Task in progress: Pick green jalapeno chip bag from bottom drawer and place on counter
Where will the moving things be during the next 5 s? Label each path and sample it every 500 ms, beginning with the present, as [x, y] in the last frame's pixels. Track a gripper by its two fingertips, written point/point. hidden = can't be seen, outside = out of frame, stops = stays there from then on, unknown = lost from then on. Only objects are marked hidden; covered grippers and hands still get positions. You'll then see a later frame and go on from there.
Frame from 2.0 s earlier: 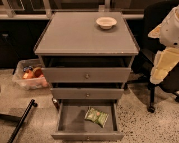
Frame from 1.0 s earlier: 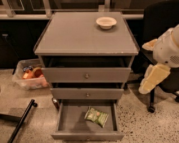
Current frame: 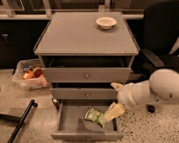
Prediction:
robot gripper with yellow fingers: [111, 84]/[104, 120] [109, 83]/[101, 118] [110, 83]/[101, 119] [108, 90]/[99, 123] [105, 97]/[98, 127] [103, 100]/[95, 127] [101, 103]/[92, 129] [100, 104]/[92, 129] [99, 105]/[91, 130] [100, 106]/[93, 129] [99, 106]/[93, 128]

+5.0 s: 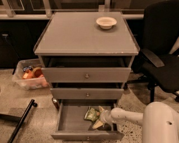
green jalapeno chip bag: [96, 116] [96, 116] [96, 116] [95, 116] [96, 116] [97, 116] [98, 115] [99, 115] [99, 115] [97, 111] [93, 101]
robot gripper with yellow fingers: [99, 106]/[93, 128] [98, 107]/[92, 128] [97, 108]/[90, 128] [96, 108]/[89, 126] [95, 109]/[90, 124] [95, 110]/[92, 121] [95, 111]/[93, 118] [96, 110]/[95, 118] [96, 109]/[96, 118] [94, 104]/[96, 115] [89, 93]/[93, 104]

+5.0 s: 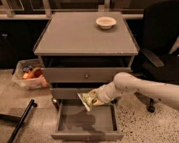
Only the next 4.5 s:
green jalapeno chip bag: [93, 101] [92, 94] [90, 89] [80, 67] [74, 50] [71, 36] [67, 22] [70, 26] [72, 30] [70, 35]
robot gripper with yellow fingers: [89, 93]/[93, 104] [88, 86]/[91, 98] [86, 81]/[90, 93] [75, 58]/[81, 72] [70, 41]/[74, 56] [67, 26]/[69, 41] [65, 12]/[63, 27] [67, 17]/[65, 30] [69, 22]/[66, 34] [72, 19]/[64, 40]

